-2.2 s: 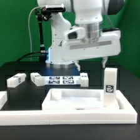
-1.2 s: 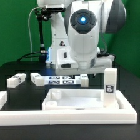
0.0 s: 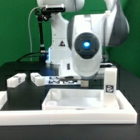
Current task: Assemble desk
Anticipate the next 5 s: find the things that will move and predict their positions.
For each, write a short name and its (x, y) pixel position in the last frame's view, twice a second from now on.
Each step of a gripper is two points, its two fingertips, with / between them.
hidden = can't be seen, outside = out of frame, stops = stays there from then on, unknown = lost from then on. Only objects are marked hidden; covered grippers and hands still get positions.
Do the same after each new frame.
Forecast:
white table leg with marker tags: (84, 80) (85, 80) (85, 80) (80, 65) (81, 57) (76, 45) (73, 46) (67, 49) (53, 58) (51, 64) (49, 69)
gripper: (78, 81)/(94, 80) (81, 81)/(91, 80) (82, 81)/(89, 81) (77, 69)/(85, 67) (77, 55)/(85, 53) (71, 36)/(80, 34) (67, 37)/(76, 36) (57, 28)/(68, 27) (46, 36)/(57, 36) (48, 43)/(59, 42) (48, 45)/(59, 44)

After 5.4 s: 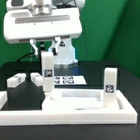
white table leg with marker tags: (48, 74) (47, 79) (49, 80) (50, 82) (49, 84) (46, 85) (44, 85) (44, 85) (44, 85) (46, 85) (49, 85)
white square tabletop: (80, 101) (80, 101) (80, 101) (80, 101) (78, 101) (75, 101) (75, 101) (75, 101) (75, 101) (78, 101) (82, 101)
white table leg with marker tags: (110, 87) (110, 87) (110, 87) (110, 87) (108, 87) (104, 87) (104, 87) (104, 87) (104, 87) (107, 87) (112, 87)
gripper: (40, 57)/(51, 56) (40, 61)/(51, 61) (44, 63)/(55, 62) (44, 63)/(55, 63) (44, 67)/(55, 67) (39, 69)/(53, 69) (34, 69)/(58, 69) (34, 69)/(58, 69) (38, 71)/(61, 67) (36, 77)/(59, 73) (43, 75)/(52, 74)

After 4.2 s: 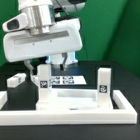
white table leg with marker tags: (45, 85) (47, 85) (51, 86) (56, 87) (57, 88) (57, 88) (57, 88) (55, 88) stops
white square tabletop: (75, 101) (80, 101) (83, 102) (85, 102) stops
white table leg with marker tags: (104, 87) (109, 87) (113, 87) (115, 88) stops
gripper: (37, 75)/(60, 71) (40, 76)/(55, 74) (45, 76)/(54, 75) (56, 77)/(56, 79) (55, 78)/(66, 79) (49, 79)/(69, 78) (46, 78)/(67, 77) (50, 78)/(60, 78) (57, 78)/(58, 80) (56, 77)/(61, 80) (51, 78)/(68, 78)

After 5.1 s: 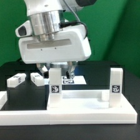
gripper: (47, 78)/(68, 78) (44, 80)/(68, 79) (52, 79)/(61, 80) (56, 79)/(57, 82) (59, 79)/(58, 82) (45, 79)/(60, 81) (46, 80)/(70, 79) (52, 80)/(62, 80) (56, 79)/(59, 82) (59, 79)/(57, 82) (60, 78)/(55, 83)

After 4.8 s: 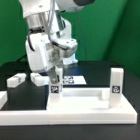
white square tabletop: (85, 101) (84, 102) (84, 102) (84, 102) (84, 102) (84, 102) (84, 102) (84, 102) (84, 102) (82, 101) (81, 101)
white table leg with marker tags: (116, 88) (116, 88) (115, 88) (115, 88) (115, 88) (115, 88) (115, 88) (115, 88) (115, 87) (113, 87) (112, 86)
gripper: (59, 79)/(56, 82) (64, 73)/(58, 79) (71, 61)/(66, 66) (83, 64)/(81, 70) (86, 67)/(85, 74) (80, 76)/(80, 82) (77, 81)/(78, 86) (78, 89)/(79, 96) (80, 93)/(81, 98) (80, 95)/(81, 95) (80, 95)/(81, 95)

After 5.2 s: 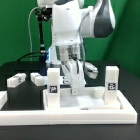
white table leg with marker tags: (54, 89) (60, 88) (71, 88) (85, 85) (96, 81) (102, 78) (99, 76) (100, 77) (106, 79) (107, 79) (107, 80)
white square tabletop: (80, 100) (77, 99) (72, 97) (73, 96) (73, 95) (73, 95) (71, 96) (73, 98) (83, 100) (84, 101) (85, 103)
white table leg with marker tags: (112, 85) (108, 81) (100, 76) (91, 73) (80, 70) (66, 71) (57, 73) (53, 76) (57, 79) (57, 79) (57, 80)
gripper: (77, 94)/(78, 95) (65, 93)/(66, 93) (55, 93)/(56, 94) (53, 94)/(55, 94) (50, 96)/(52, 96) (56, 99)/(58, 99) (58, 99)/(59, 99) (69, 102)/(69, 102) (84, 109)/(84, 108) (88, 109)/(88, 109) (88, 111)/(86, 108)

